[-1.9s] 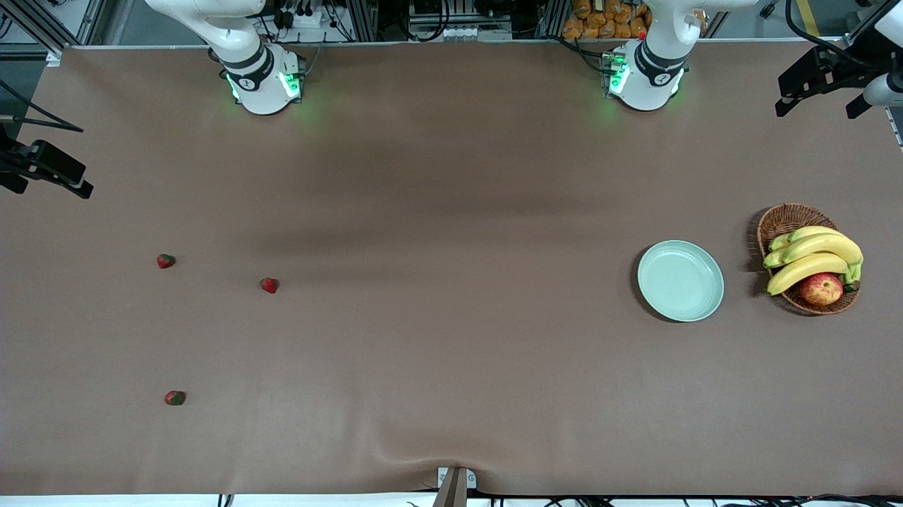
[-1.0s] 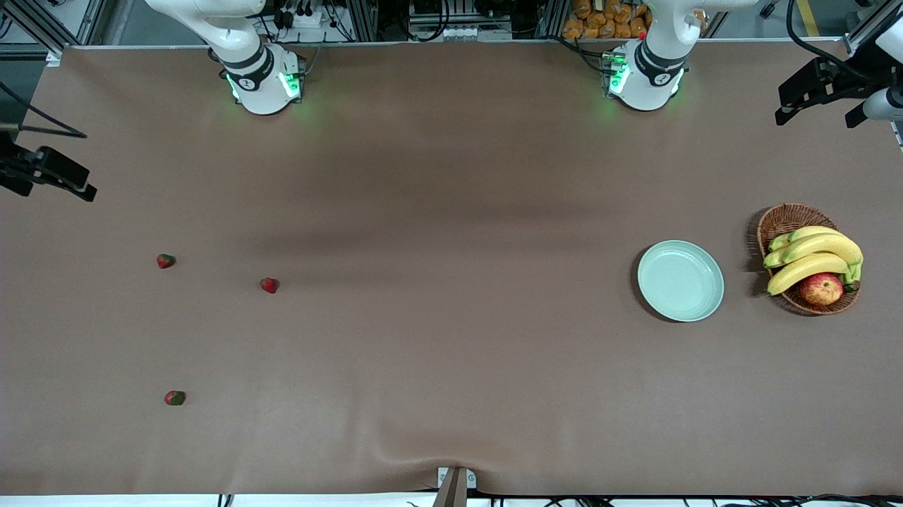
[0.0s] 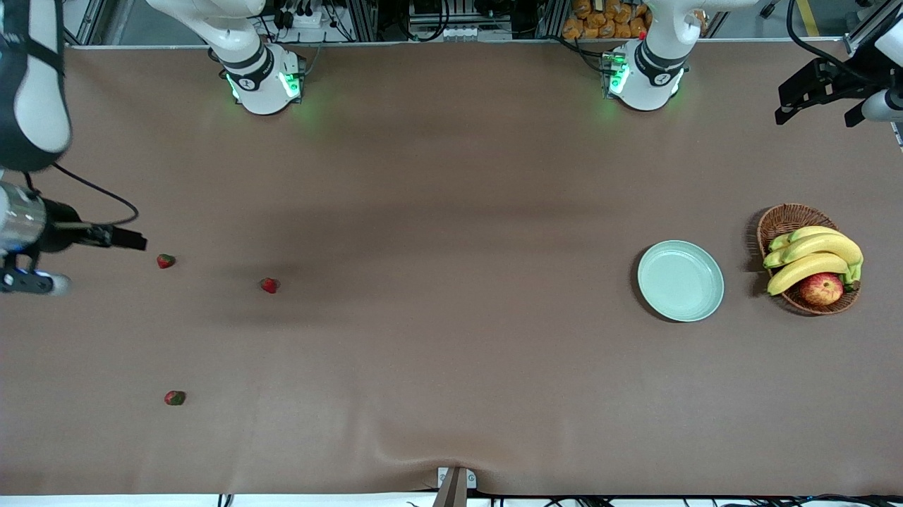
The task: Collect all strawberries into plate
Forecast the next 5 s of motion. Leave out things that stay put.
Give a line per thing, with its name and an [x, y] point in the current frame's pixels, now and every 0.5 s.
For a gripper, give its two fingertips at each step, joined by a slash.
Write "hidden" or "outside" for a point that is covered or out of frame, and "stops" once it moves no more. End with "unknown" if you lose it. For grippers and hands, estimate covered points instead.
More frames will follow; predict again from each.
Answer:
red strawberry: [269, 284] [269, 284] [269, 284] hidden hidden hidden hidden [315, 296] [389, 289] [474, 278] [509, 270]
robot's left gripper: [778, 122]/[842, 123] [777, 123]/[840, 124] [774, 124]/[837, 125] [780, 125]/[843, 125] [781, 126]/[843, 125] [779, 127]/[840, 126] [777, 127]/[839, 127] [774, 129]/[835, 129] [764, 133]/[824, 134] [728, 145]/[785, 148] [695, 168]/[748, 173]
robot's right gripper: [94, 238]/[142, 243] [160, 275]/[199, 281] [229, 282]/[265, 288] [246, 287]/[280, 292] [255, 285]/[282, 289] [262, 285]/[279, 288] [264, 287]/[277, 289] [307, 298]/[319, 302] [379, 289]/[390, 296] [465, 281]/[475, 288] [506, 271]/[515, 279]

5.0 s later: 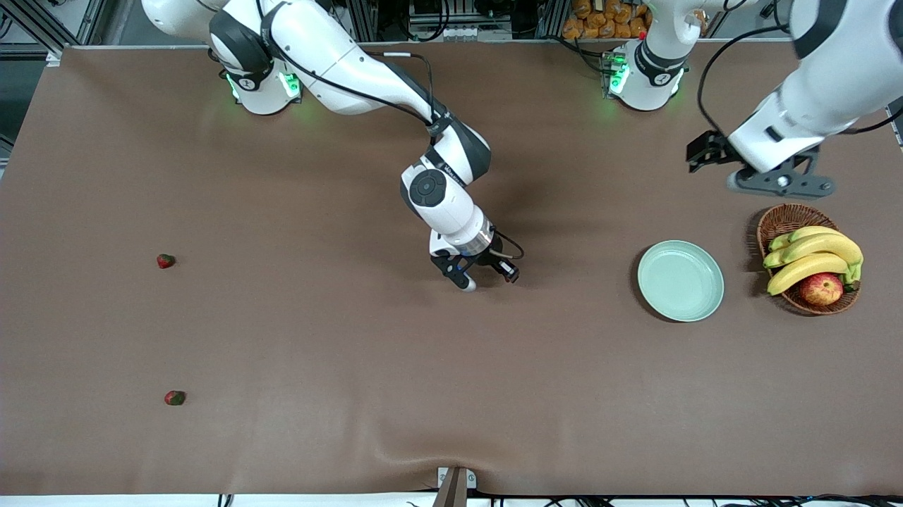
red strawberry: [511, 269] [530, 283] [535, 283] [544, 279] hidden hidden hidden hidden hidden [542, 282] [542, 283]
robot's left gripper: [692, 170]/[745, 176] [663, 206]/[710, 212] [639, 223]/[681, 228] [583, 260]/[623, 256] [570, 279]/[607, 268] [540, 290]/[570, 272] [537, 289]/[562, 272] [539, 289]/[560, 275] [542, 287]/[556, 277] [547, 287]/[557, 283] [549, 288]/[556, 285]
robot's right gripper: [506, 271]/[515, 279] [493, 266]/[513, 283] [438, 270]/[467, 293] [340, 288]/[374, 310] [235, 302]/[273, 317] [137, 296]/[176, 304] [111, 286]/[150, 292] [129, 274]/[160, 278] [146, 261]/[174, 264] [157, 258]/[180, 261] [163, 261]/[175, 262]

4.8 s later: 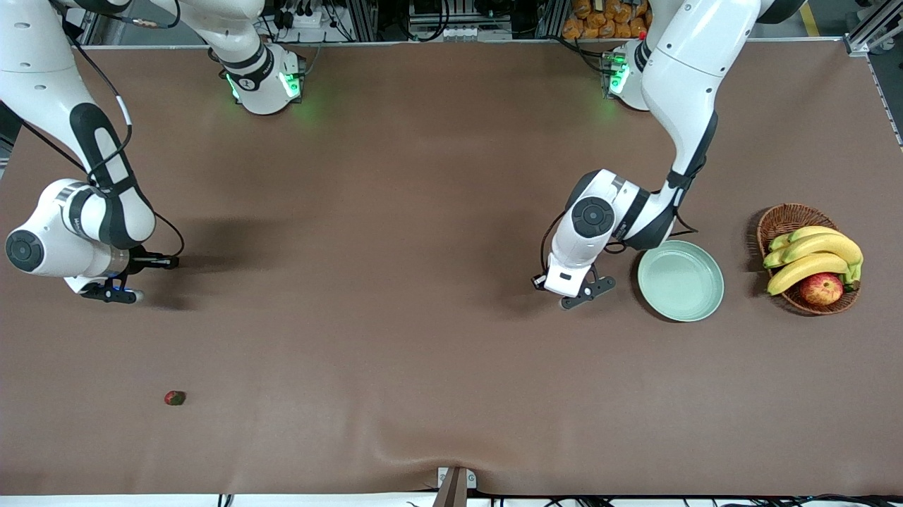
red strawberry: [542, 282] [544, 286] [557, 287] [593, 283] hidden hidden [682, 292] [680, 301] stops
dark red strawberry: hidden hidden [163, 279] [206, 292] [301, 297] [383, 296] [455, 290] [487, 281] [500, 281] [497, 290] [497, 290]
robot's left gripper: [548, 287]/[556, 284] [550, 291]/[557, 287] [562, 293]/[569, 289] [601, 285]/[608, 280] [651, 282]/[658, 278] [678, 287]/[686, 282] [684, 290]/[695, 285] [686, 297]/[721, 280] [658, 297]/[692, 279] [619, 299]/[654, 282] [565, 305]/[595, 282]
robot's right gripper: [163, 259]/[175, 261] [154, 265]/[166, 266] [146, 279]/[159, 280] [195, 290]/[207, 293] [299, 291]/[309, 299] [384, 292]/[393, 302] [456, 285]/[463, 295] [496, 275]/[502, 284] [504, 265]/[515, 278] [480, 265]/[501, 291] [397, 277]/[425, 302]

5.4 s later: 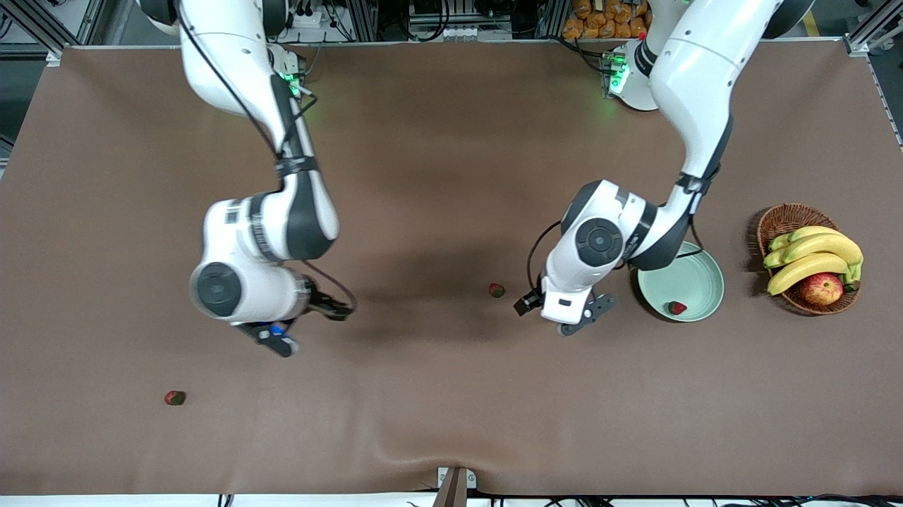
dark red strawberry: [497, 290] hidden hidden hidden hidden hidden [498, 306] [529, 303] [592, 295] [670, 280] [694, 278]
red and green strawberry: [175, 397] [175, 397] [175, 397] [175, 397] [175, 397] hidden hidden hidden hidden [276, 387] [363, 382]
robot's left gripper: [525, 309]/[556, 288] [496, 301]/[529, 284] [492, 300]/[523, 286] [489, 298]/[514, 288] [485, 296]/[507, 288] [491, 295]/[502, 291] [494, 302]/[505, 298] [528, 306]/[539, 300] [599, 299]/[611, 293] [667, 286]/[680, 282] [693, 281]/[705, 280]
robot's right gripper: [306, 285]/[341, 306] [205, 302]/[243, 317] [133, 342]/[172, 351] [138, 361]/[172, 367] [139, 384]/[171, 388] [147, 398]/[175, 401] [159, 401]/[181, 403] [165, 403]/[178, 404] [193, 399]/[205, 401] [267, 389]/[277, 396] [357, 384]/[364, 394]

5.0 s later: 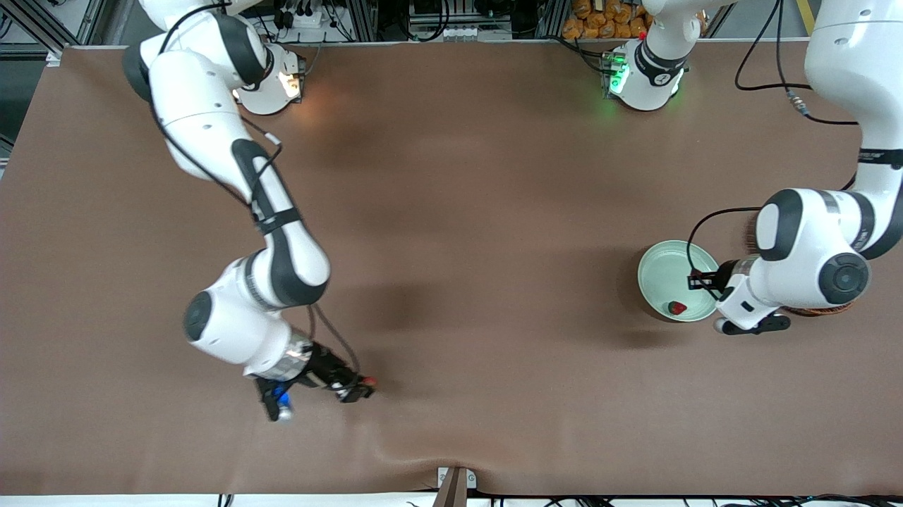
dark red strawberry: [696, 277] [679, 282] [677, 282] [674, 282] hidden hidden hidden hidden [674, 282] stops
red and green strawberry: [368, 382] [455, 345] [483, 313] [510, 281] [511, 280] [511, 280] [511, 280] hidden hidden hidden hidden
robot's left gripper: [691, 281]/[704, 280] [676, 286]/[688, 285] [670, 289]/[693, 287] [662, 286]/[701, 284] [643, 284]/[681, 282] [600, 280]/[638, 274] [577, 282]/[614, 271] [547, 288]/[583, 277] [514, 285]/[547, 274] [506, 284]/[529, 278] [497, 285]/[519, 281]
robot's right gripper: [364, 383]/[371, 393] [451, 346]/[458, 356] [494, 300]/[502, 309] [513, 277]/[521, 285] [499, 270]/[523, 292] [435, 294]/[461, 321] [341, 294]/[371, 319] [237, 287]/[273, 307] [232, 287]/[268, 306] [232, 287]/[268, 306] [224, 286]/[261, 305]

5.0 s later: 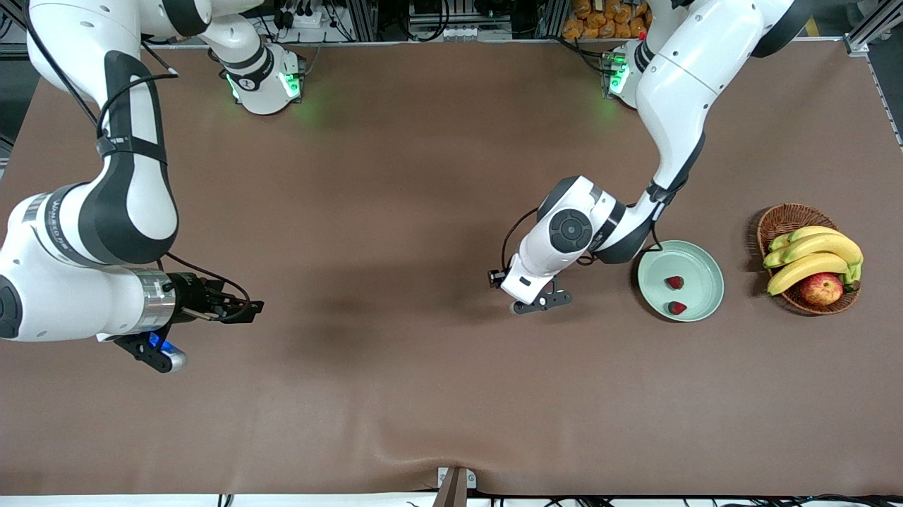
robot's left gripper: [497, 285]/[519, 280] [504, 289]/[525, 285] [502, 287]/[523, 283] [502, 285]/[522, 282] [504, 284]/[518, 281] [509, 287]/[521, 284] [556, 281]/[568, 277] [597, 270]/[610, 264] [664, 279]/[677, 273] [654, 282]/[677, 274] [679, 293]/[717, 280]
robot's right gripper: [224, 286]/[260, 305] [182, 289]/[224, 303] [67, 227]/[114, 236] [87, 235]/[132, 244] [80, 232]/[127, 241] [62, 229]/[110, 238] [57, 214]/[109, 222] [52, 200]/[104, 207] [45, 202]/[99, 209] [46, 206]/[100, 213] [33, 209]/[90, 216]

